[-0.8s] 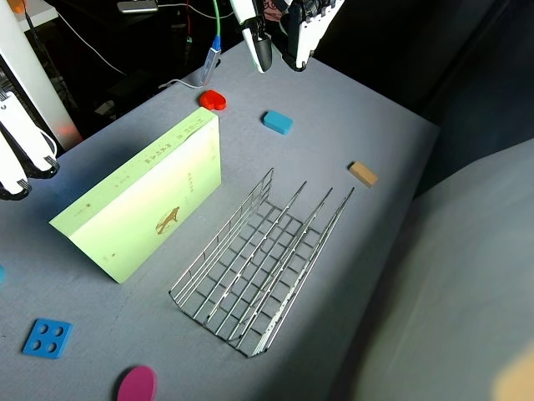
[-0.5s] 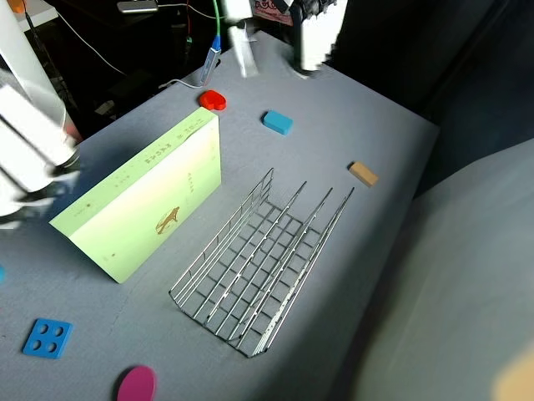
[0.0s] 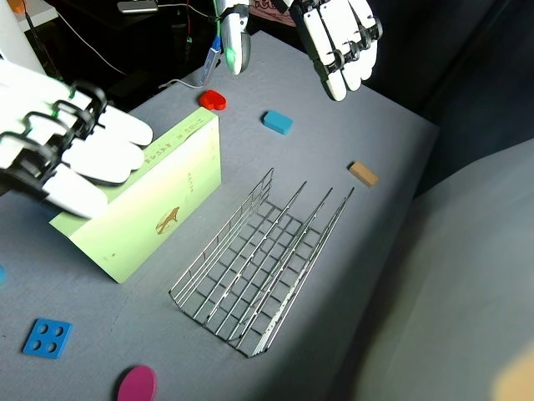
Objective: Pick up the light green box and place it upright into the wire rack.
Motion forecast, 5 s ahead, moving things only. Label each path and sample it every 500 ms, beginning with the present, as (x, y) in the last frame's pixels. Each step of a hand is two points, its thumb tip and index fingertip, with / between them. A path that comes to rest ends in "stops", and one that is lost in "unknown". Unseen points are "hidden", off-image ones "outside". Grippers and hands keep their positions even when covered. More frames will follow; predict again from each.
light green box: (147, 190) (147, 190) (147, 190) (147, 190) (147, 190) (147, 190) (147, 190) (143, 180) (138, 170) (149, 169) (185, 175)
left robot hand: (33, 142)/(150, 135) (63, 138)/(176, 130) (92, 134)/(203, 125) (111, 142)/(219, 138) (124, 151)/(221, 155) (135, 159)/(217, 169) (144, 160)/(203, 173) (135, 146)/(198, 158) (125, 131)/(194, 144) (131, 123)/(212, 133) (158, 129)/(249, 135)
right robot hand: (235, 74)/(338, 99) (236, 76)/(336, 102) (237, 78)/(335, 104) (252, 71)/(344, 93) (257, 64)/(348, 84) (262, 59)/(349, 77) (274, 58)/(349, 77) (268, 59)/(347, 78) (263, 60)/(345, 78) (261, 61)/(344, 79) (265, 60)/(347, 77)

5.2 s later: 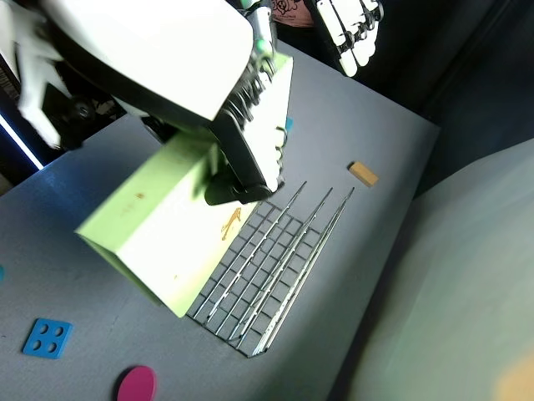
light green box: (203, 178) (226, 180) (235, 190) (238, 203) (238, 214) (237, 220) (236, 229) (237, 229) (240, 227) stops
left robot hand: (171, 134)/(265, 138) (197, 142)/(281, 147) (210, 160)/(286, 162) (216, 176)/(287, 180) (217, 188)/(286, 194) (217, 195)/(284, 201) (217, 203)/(282, 210) (216, 201)/(288, 211) (214, 197)/(296, 209) (208, 188)/(303, 201) (185, 171)/(302, 177)
right robot hand: (267, 60)/(350, 75) (279, 56)/(353, 74) (276, 57)/(351, 75) (273, 57)/(349, 77) (274, 57)/(352, 76) (247, 61)/(333, 86) (234, 67)/(324, 94) (224, 75)/(316, 103) (214, 82)/(308, 112) (209, 87)/(303, 118) (208, 87)/(299, 120)

